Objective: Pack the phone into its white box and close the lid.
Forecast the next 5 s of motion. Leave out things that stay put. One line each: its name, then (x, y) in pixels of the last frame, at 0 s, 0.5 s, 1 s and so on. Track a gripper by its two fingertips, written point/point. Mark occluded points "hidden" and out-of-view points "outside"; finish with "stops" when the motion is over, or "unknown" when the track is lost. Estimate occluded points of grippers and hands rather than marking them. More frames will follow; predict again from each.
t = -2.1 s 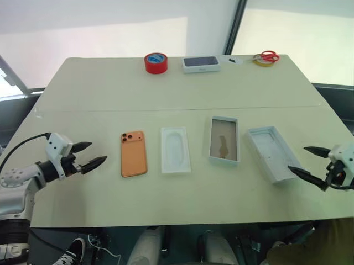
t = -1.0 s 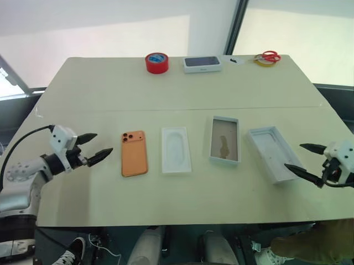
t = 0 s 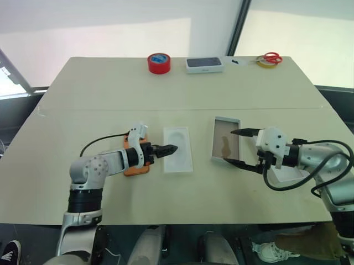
white insert tray: (176, 150) (176, 146) (176, 141) (179, 138) (187, 133) (194, 135) (200, 144) (201, 145) (199, 147) stops
white box base with brown interior: (225, 141) (225, 141) (226, 142) (222, 144) (206, 149) (201, 150) (200, 150) stops
left gripper: (174, 148)/(178, 147) (171, 146)/(176, 143) (167, 143)/(171, 140) (167, 140)/(170, 139) (174, 136)/(177, 134) (180, 136)/(184, 135) (187, 144)/(190, 143) (185, 142)/(189, 142) (162, 132)/(168, 136) (138, 121)/(147, 131) (126, 132)/(133, 137)
right gripper: (230, 132)/(223, 158) (227, 140)/(221, 162) (223, 151)/(219, 165) (218, 161)/(216, 166) (202, 164)/(202, 174) (218, 154)/(217, 169) (236, 146)/(232, 160) (233, 146)/(229, 159) (214, 144)/(212, 151) (195, 142)/(195, 144) (179, 140)/(179, 142)

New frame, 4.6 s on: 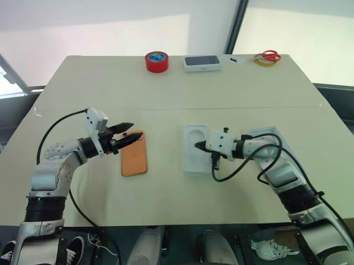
orange phone: (134, 153) (134, 153) (134, 153) (135, 153) (139, 151) (142, 149) (140, 145) (141, 141) (143, 141) (145, 135) (152, 132)
white insert tray: (197, 149) (197, 149) (197, 149) (197, 149) (197, 149) (197, 149) (197, 149) (197, 149) (197, 149) (191, 148) (179, 146)
white box base with brown interior: (197, 150) (197, 150) (197, 150) (197, 150) (197, 150) (197, 150) (197, 150) (197, 150) (197, 150) (191, 149) (179, 147)
left gripper: (134, 124)/(143, 133) (124, 134)/(131, 138) (114, 144)/(118, 142) (123, 149)/(128, 148) (134, 149)/(141, 148) (142, 152)/(147, 151) (142, 149)/(145, 148) (143, 146)/(147, 144) (144, 146)/(148, 144) (147, 141)/(150, 139) (154, 138)/(157, 136)
right gripper: (194, 144)/(194, 146) (175, 139)/(175, 141) (155, 134)/(155, 136) (149, 147)/(149, 149) (151, 149)/(151, 151) (153, 149)/(153, 151) (162, 139)/(161, 154) (187, 158)/(188, 174) (194, 167)/(194, 177) (190, 169)/(190, 174) (179, 158)/(178, 172)

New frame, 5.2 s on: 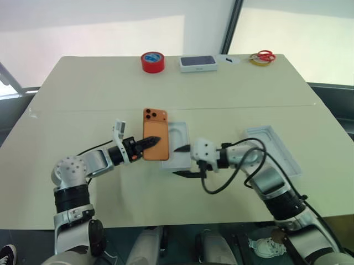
orange phone: (155, 134) (170, 139) (178, 144) (188, 146) (199, 149) (213, 153) (218, 154) stops
white insert tray: (175, 145) (176, 145) (178, 145) (188, 148) (199, 150) (212, 154) (218, 156) stops
white box base with brown interior: (175, 146) (176, 146) (178, 146) (188, 148) (199, 151) (212, 155) (218, 157) stops
left gripper: (158, 140)/(161, 138) (171, 144)/(175, 142) (171, 142)/(177, 140) (179, 143)/(183, 143) (187, 145)/(188, 146) (198, 148)/(198, 150) (202, 152)/(202, 153) (197, 150)/(198, 153) (182, 140)/(187, 151) (164, 131)/(171, 152) (157, 143)/(160, 168)
right gripper: (174, 151)/(172, 172) (207, 139)/(204, 160) (206, 137)/(202, 160) (212, 143)/(210, 158) (218, 149)/(217, 156) (228, 151)/(228, 153) (233, 146)/(233, 147) (232, 144)/(231, 145) (247, 147)/(242, 146) (264, 159)/(256, 156) (264, 167)/(255, 165)

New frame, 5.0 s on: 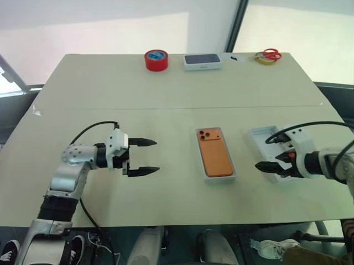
orange phone: (218, 153) (218, 153) (218, 153) (218, 153) (218, 153) (218, 153) (221, 152) (222, 151) (223, 151) (227, 152) hidden
white box base with brown interior: (218, 156) (218, 156) (218, 156) (218, 156) (218, 156) (219, 155) (221, 154) (223, 154) (224, 153) (227, 154) (230, 155)
white box lid with orange phone picture: (274, 155) (273, 153) (262, 139) (189, 126) (186, 152) (191, 150) (201, 149) (207, 153) (213, 156) (219, 153) (226, 150)
left gripper: (157, 143)/(160, 168) (158, 145)/(161, 172) (160, 146)/(162, 158) (164, 146)/(165, 147) (175, 154)/(175, 156) (185, 155)/(185, 157) (195, 152)/(195, 154) (198, 152)/(198, 154) (192, 158)/(192, 160) (200, 154)/(200, 156) (207, 150)/(207, 151)
right gripper: (264, 167)/(255, 165) (259, 166)/(255, 166) (251, 149)/(248, 148) (187, 138)/(185, 136) (185, 162)/(183, 162) (188, 156)/(185, 155) (202, 153)/(197, 149) (221, 145)/(218, 143) (236, 139)/(235, 137) (237, 143)/(236, 141) (241, 145)/(240, 143)

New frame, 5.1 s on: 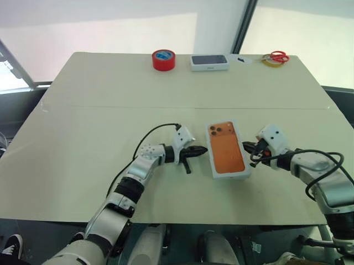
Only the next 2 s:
left gripper: (208, 149)/(208, 150) (214, 145)/(214, 146) (221, 140)/(221, 142) (209, 142)/(216, 157) (148, 131)/(159, 149)
right gripper: (243, 145)/(242, 143) (243, 144)/(242, 143) (238, 145)/(237, 146) (245, 139)/(235, 150) (256, 131)/(242, 151)

